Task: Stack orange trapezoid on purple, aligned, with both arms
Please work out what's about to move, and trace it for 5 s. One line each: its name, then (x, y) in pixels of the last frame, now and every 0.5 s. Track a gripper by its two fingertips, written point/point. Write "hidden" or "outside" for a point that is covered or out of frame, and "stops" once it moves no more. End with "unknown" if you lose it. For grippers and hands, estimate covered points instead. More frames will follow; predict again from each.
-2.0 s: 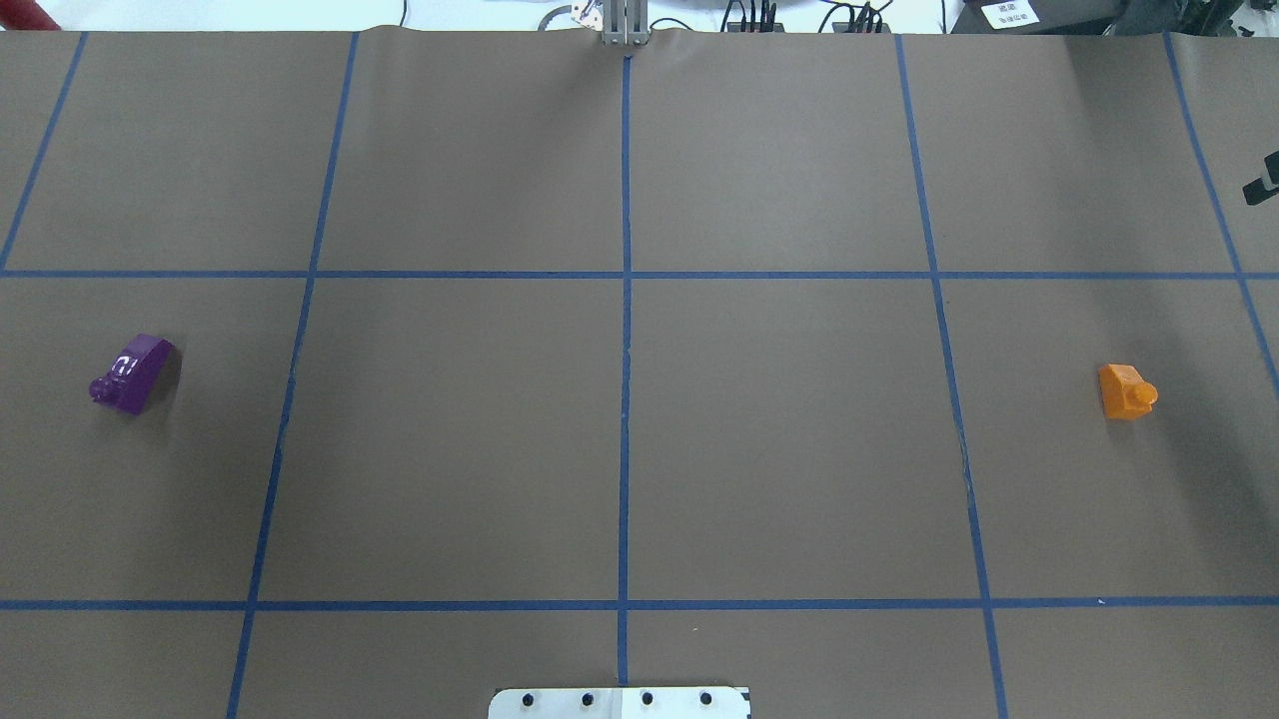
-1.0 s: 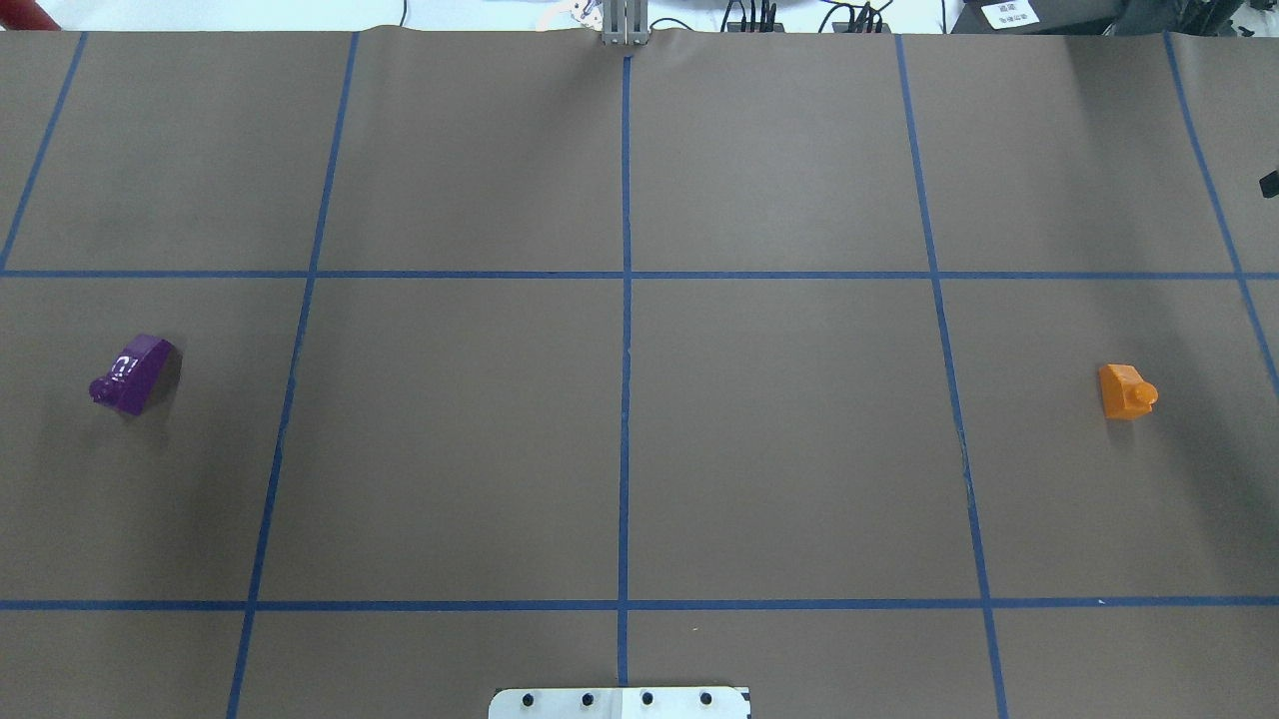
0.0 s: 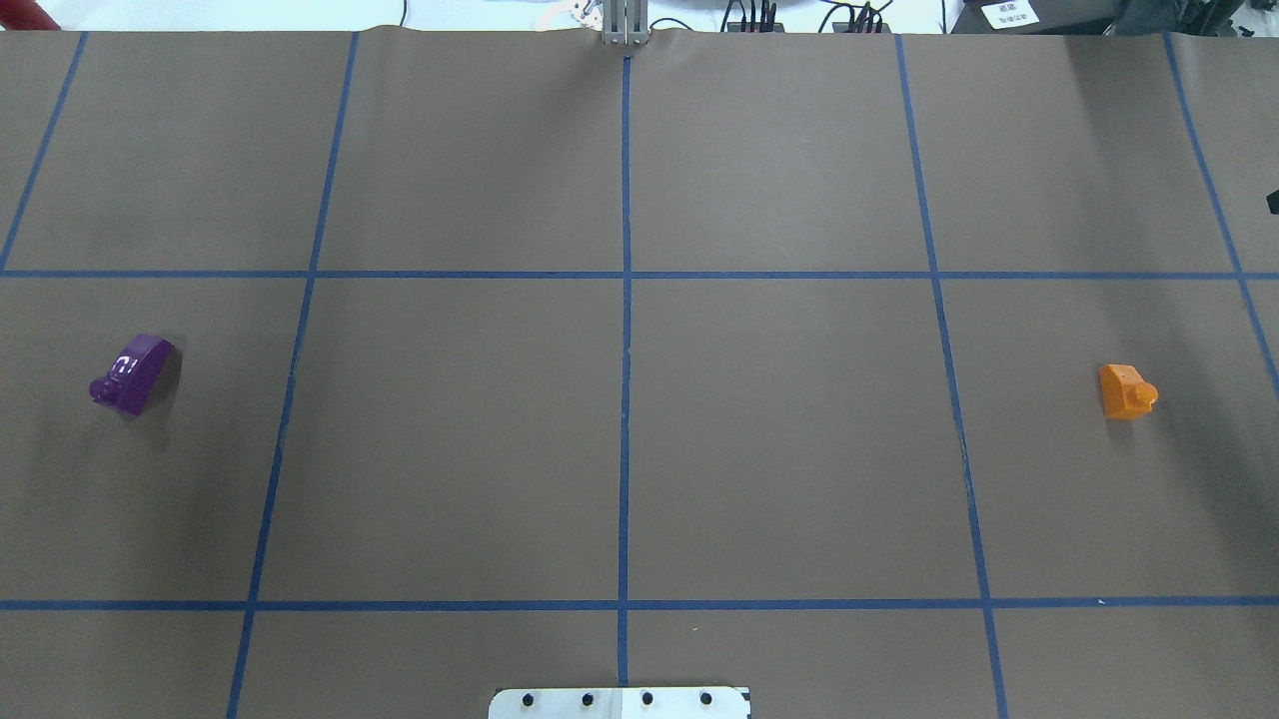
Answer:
purple trapezoid block: (132, 373) (132, 373) (132, 373) (132, 373) (132, 373) (132, 373) (132, 374) (134, 377) (194, 338) (333, 319) (528, 336)
robot's left gripper: outside outside outside outside (6, 290)/(75, 304) (92, 345)/(162, 357) (98, 364)/(164, 375) (102, 371)/(155, 379) (167, 346)/(195, 348) (390, 319)/(418, 321) (561, 334)/(590, 336)
robot's right gripper: (1274, 207)/outside (1274, 210)/outside (1274, 216)/outside (1259, 223)/outside (1249, 227)/outside (1244, 230)/outside (1242, 233)/outside stops

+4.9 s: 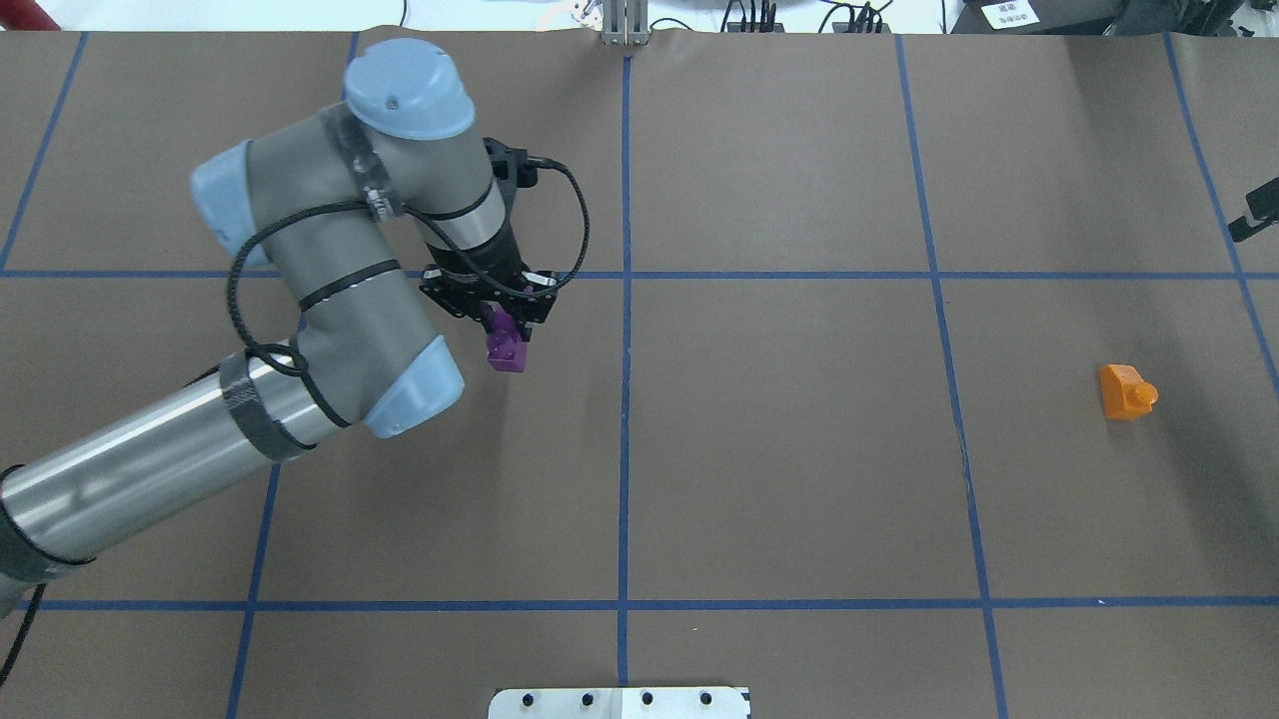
purple trapezoid block: (508, 334) (597, 344) (614, 354) (621, 364) stops
robot's left gripper: (535, 333)/(564, 335) (590, 344)/(618, 345) (603, 359)/(631, 360) (609, 363)/(636, 364) (609, 368)/(637, 370) (590, 349)/(651, 351) (576, 312)/(650, 312) (574, 308)/(648, 307) stops
robot's right gripper: (1234, 233)/outside (1231, 231)/outside (1229, 232)/outside (1229, 232)/outside (1228, 233)/outside (1207, 248)/(1277, 250) (1149, 288)/(1220, 295) (1121, 325)/(1190, 337) (1102, 361)/(1169, 371) (1103, 394)/(1166, 400) (1105, 394)/(1129, 396)

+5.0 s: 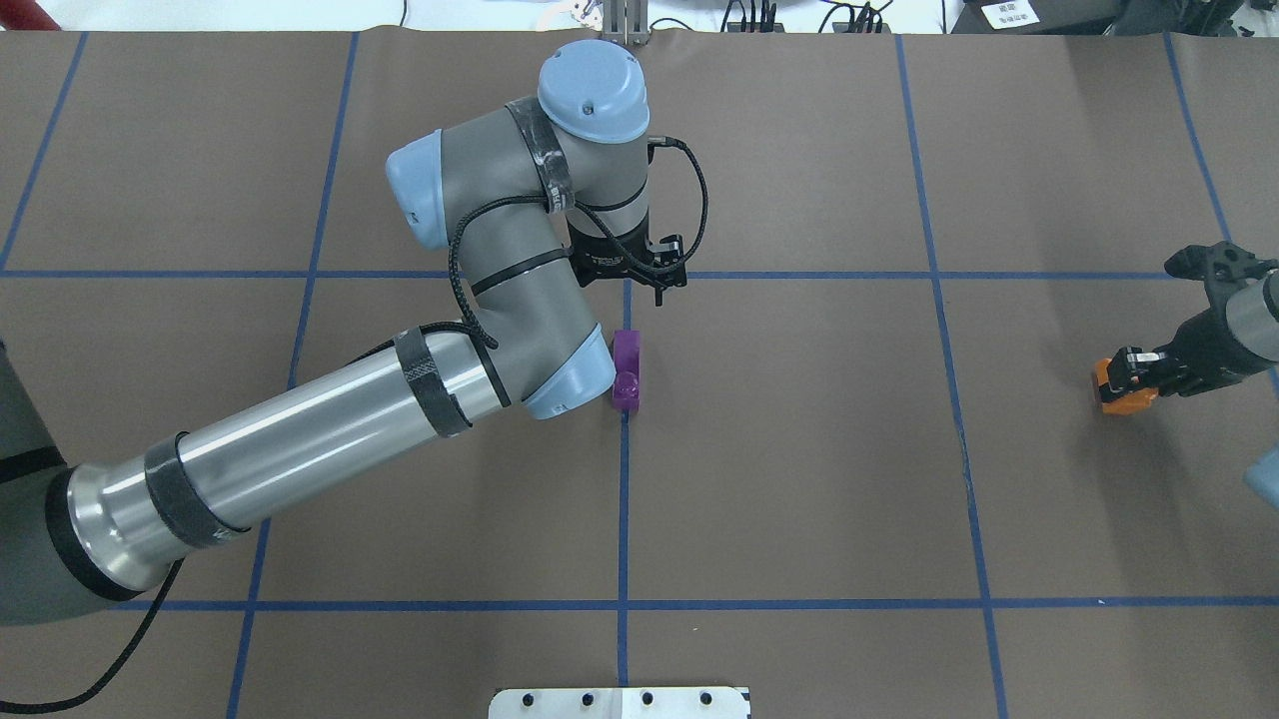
orange trapezoid block: (1123, 385) (1041, 318) (895, 326) (740, 344) (641, 357) (636, 362) (632, 366) stops
robot's left gripper: (577, 299)/(652, 298) (526, 278)/(602, 278) (384, 284)/(459, 293) (302, 281)/(377, 295) stops
robot's right gripper: (1103, 393)/(1128, 395) (1015, 320)/(1041, 324) (797, 323)/(826, 327) (652, 358)/(681, 361) (620, 373)/(649, 376) (621, 370)/(649, 372) (619, 375)/(648, 376) stops

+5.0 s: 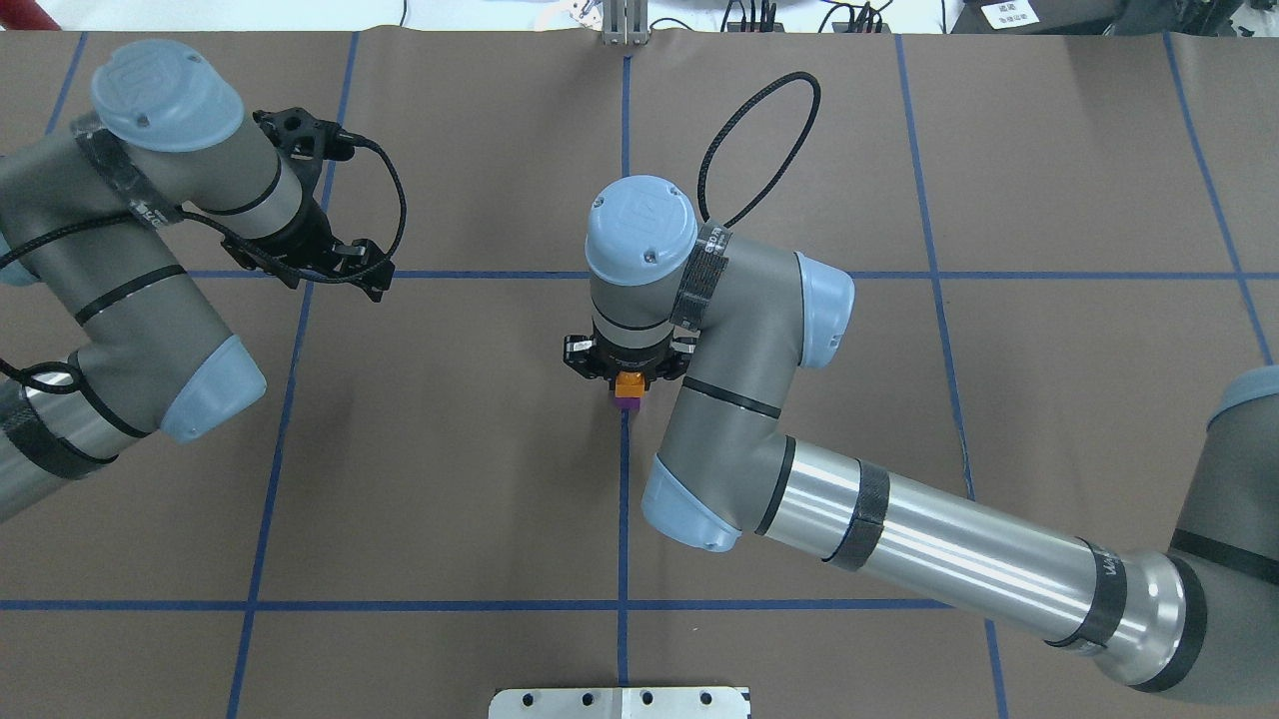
robot's left gripper: (298, 279)/(374, 293) (300, 278)/(376, 292) (300, 278)/(377, 291) (300, 278)/(377, 291) (300, 279)/(378, 291) (301, 278)/(378, 290) (220, 262)/(299, 277) (13, 225)/(93, 248) outside outside outside
robot's right gripper: (617, 383)/(645, 383) (622, 384)/(649, 384) (624, 384)/(651, 384) (625, 384)/(652, 384) (624, 386)/(653, 386) (598, 364)/(673, 366) (752, 281)/(831, 293) (1053, 240)/(1132, 243) (1247, 230)/outside outside outside

